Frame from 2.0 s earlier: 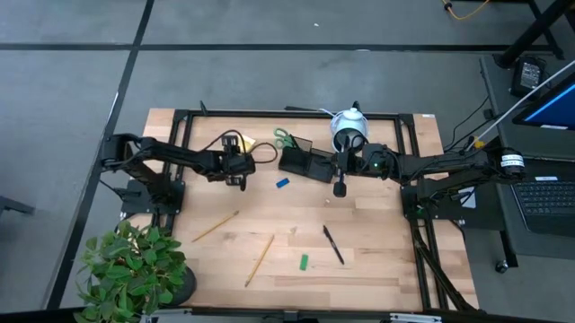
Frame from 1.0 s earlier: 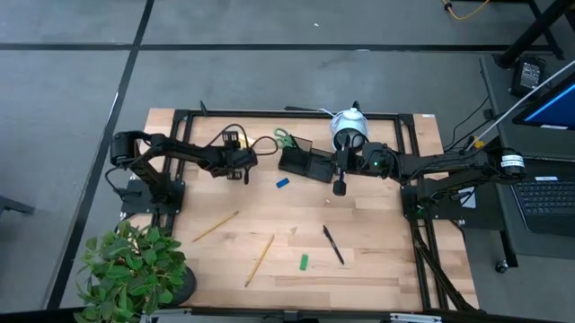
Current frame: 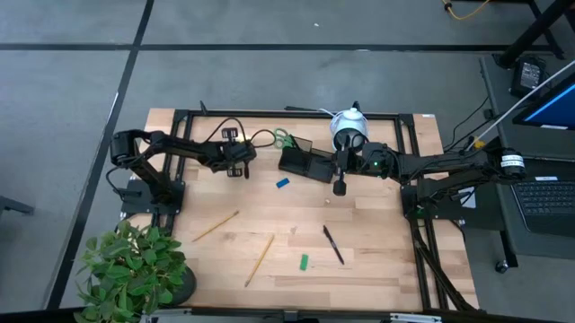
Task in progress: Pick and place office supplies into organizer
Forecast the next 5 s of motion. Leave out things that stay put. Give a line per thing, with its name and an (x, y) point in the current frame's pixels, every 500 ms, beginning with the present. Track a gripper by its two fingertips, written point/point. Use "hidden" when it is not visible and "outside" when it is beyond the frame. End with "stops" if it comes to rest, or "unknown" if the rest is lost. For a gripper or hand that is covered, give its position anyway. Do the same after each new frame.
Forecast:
yellow sticky note pad: (244, 144) (243, 137) (246, 135) (266, 149) (279, 158) (279, 161) (279, 161) (280, 161) (294, 163) (310, 161) (320, 160)
robot's left gripper: (238, 148)/(238, 148) (238, 139)/(238, 140) (240, 141)/(240, 141) (258, 154)/(258, 154) (271, 162)/(271, 162) (272, 166)/(272, 166) (272, 166)/(272, 166) (271, 165)/(272, 166) (266, 160)/(267, 164) (254, 159)/(254, 160) (261, 169)/(261, 169)
robot's right gripper: (315, 161)/(315, 161) (315, 161)/(315, 161) (314, 164)/(314, 164) (305, 177)/(305, 176) (289, 187)/(288, 179) (278, 177)/(277, 169) (279, 172)/(278, 165) (279, 169)/(279, 168) (295, 168)/(295, 167) (311, 166)/(311, 165) (321, 163)/(321, 162)

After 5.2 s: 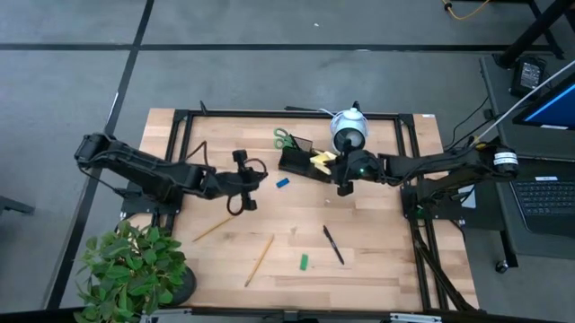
robot's left gripper: (267, 173)/(267, 173) (269, 168)/(269, 168) (269, 168)/(269, 168) (270, 168)/(270, 168) (270, 168)/(270, 168) (270, 170)/(270, 170) (271, 171)/(271, 171) (271, 176)/(271, 176) (267, 192)/(267, 192) (244, 205)/(244, 205) (229, 221)/(229, 221)
robot's right gripper: (324, 164)/(324, 163) (324, 166)/(324, 165) (325, 163)/(325, 162) (320, 164)/(320, 163) (321, 166)/(321, 160) (323, 166)/(323, 158) (320, 171)/(320, 162) (313, 176)/(313, 168) (314, 190)/(314, 187) (314, 191)/(314, 190) (316, 196)/(316, 195)

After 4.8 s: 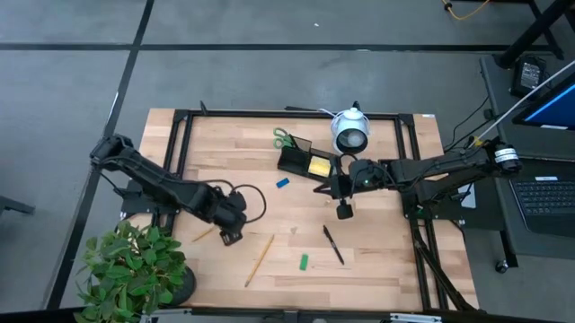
yellow pencil: (216, 226) (216, 226) (216, 226) (215, 226) (214, 223) (215, 230) (214, 228) (236, 200) (259, 174) (276, 161) (285, 151)
robot's left gripper: (232, 219)/(232, 219) (229, 221)/(230, 223) (226, 221)/(230, 228) (225, 216)/(228, 223) (226, 217)/(229, 223) (227, 220)/(228, 222) (232, 217)/(232, 217) (245, 191)/(245, 191) (267, 169)/(267, 170) (279, 154)/(279, 154) (289, 142)/(290, 142)
robot's right gripper: (314, 192)/(314, 191) (317, 203)/(317, 202) (318, 205)/(318, 204) (319, 209)/(318, 207) (319, 208)/(318, 207) (319, 208)/(318, 207) (319, 209)/(319, 208) (319, 208)/(319, 207) (319, 208)/(319, 207) (319, 208)/(319, 207) (320, 200)/(320, 200)

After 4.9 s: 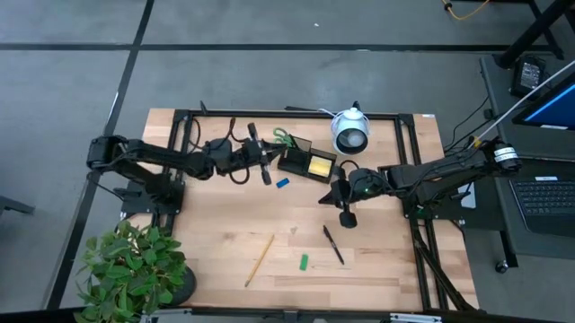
yellow pencil: (284, 153) (289, 143) (292, 139) (293, 143) (292, 145) stops
robot's left gripper: (288, 145)/(288, 145) (292, 129)/(292, 129) (298, 130)/(298, 130) (299, 132)/(299, 132) (298, 132)/(299, 134) (298, 131)/(300, 135) (296, 125)/(298, 129) (296, 158)/(297, 164) (286, 188)/(286, 189) (270, 192)/(270, 192) (263, 194)/(263, 194)
robot's right gripper: (319, 202)/(319, 202) (318, 191)/(318, 191) (316, 186)/(316, 185) (315, 185)/(316, 185) (315, 185)/(315, 184) (315, 185)/(315, 184) (315, 185)/(315, 184) (318, 193)/(318, 192) (328, 214)/(328, 214) (334, 218)/(334, 218) (334, 216)/(334, 216)

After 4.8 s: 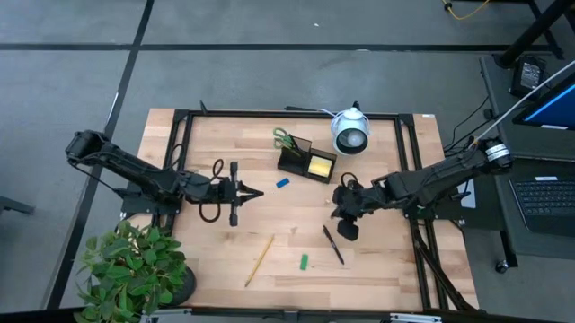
robot's right gripper: (333, 216)/(333, 216) (332, 206)/(332, 205) (331, 198)/(328, 191) (329, 197)/(325, 191) (327, 201)/(323, 196) (330, 205)/(323, 197) (328, 204)/(323, 197) (330, 205)/(324, 197) (332, 207)/(326, 200) stops

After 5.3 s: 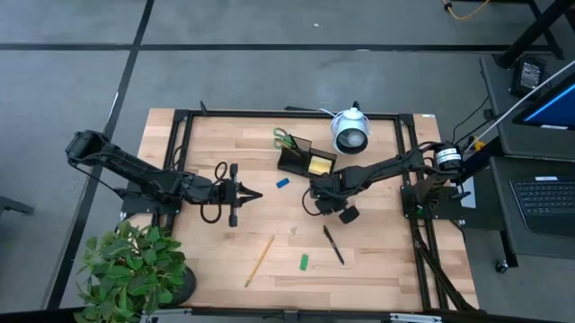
robot's right gripper: (330, 205)/(327, 202) (320, 203)/(319, 199) (300, 189)/(300, 185) (290, 169)/(291, 165) (288, 169)/(290, 165) (289, 166)/(291, 162) (292, 165)/(293, 161) (291, 164)/(293, 159) (290, 165)/(292, 158) (296, 177)/(296, 177) (307, 211)/(307, 211)

